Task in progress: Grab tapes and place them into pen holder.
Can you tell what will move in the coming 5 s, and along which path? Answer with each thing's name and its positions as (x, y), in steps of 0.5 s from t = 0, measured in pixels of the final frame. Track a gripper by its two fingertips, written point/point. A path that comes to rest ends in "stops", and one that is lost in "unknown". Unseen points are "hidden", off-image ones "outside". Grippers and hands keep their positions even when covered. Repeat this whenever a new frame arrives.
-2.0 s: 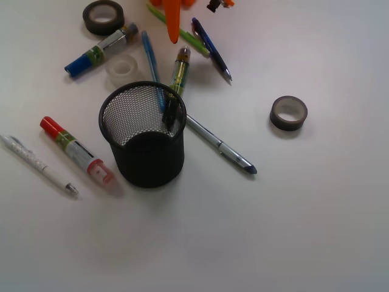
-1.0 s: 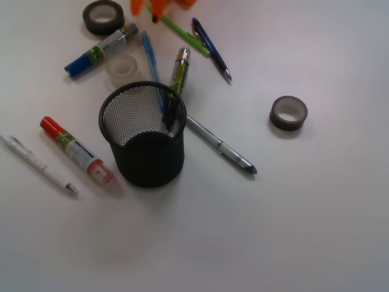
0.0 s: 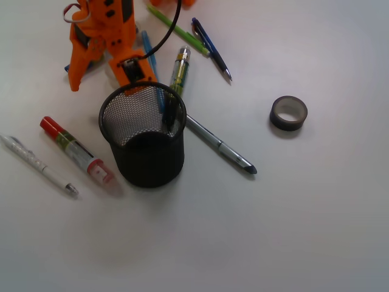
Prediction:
clear tape roll: (122, 69) (122, 69) (122, 69) (100, 43) (102, 32) (152, 85) (150, 119) (145, 143) (142, 148) stops
orange gripper: (75, 91)/(120, 72) (88, 87)/(121, 72) (101, 83)/(122, 72) (80, 52)/(94, 44) (78, 39)/(94, 31) (133, 95)/(145, 87) (124, 121)/(148, 110) (127, 98)/(166, 91) (185, 6)/(214, 18) (220, 52)/(241, 53) (255, 98)/(269, 88)

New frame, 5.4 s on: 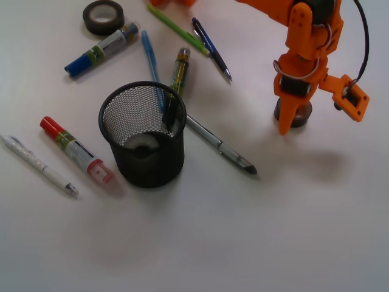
small black tape roll: (293, 111) (290, 97) (230, 48) (140, 84) (146, 106) (159, 124) (159, 140) (160, 148) stops
orange gripper: (283, 134)/(291, 116) (284, 113)/(289, 100) (221, 62)/(224, 51) (120, 95)/(132, 85) (119, 126)/(142, 108) (93, 100)/(115, 88) (32, 37)/(45, 42) (7, 4)/(35, 14) (34, 7)/(75, 13) (61, 11)/(95, 16) (75, 15)/(100, 18)

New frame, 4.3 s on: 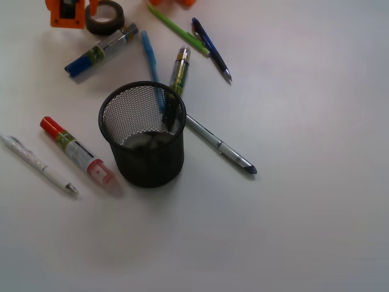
large black tape roll: (105, 18) (109, 18) (113, 19) hidden hidden (156, 78) (155, 112) (137, 116) (143, 99) (139, 117) (133, 120)
orange gripper: (55, 9)/(92, 15) (69, 13)/(98, 17) (84, 17)/(103, 20) outside outside (126, 86)/(142, 77) (129, 125)/(143, 114) (94, 126)/(142, 105) (92, 93)/(145, 80) (100, 88)/(144, 77) (114, 53)/(140, 48)

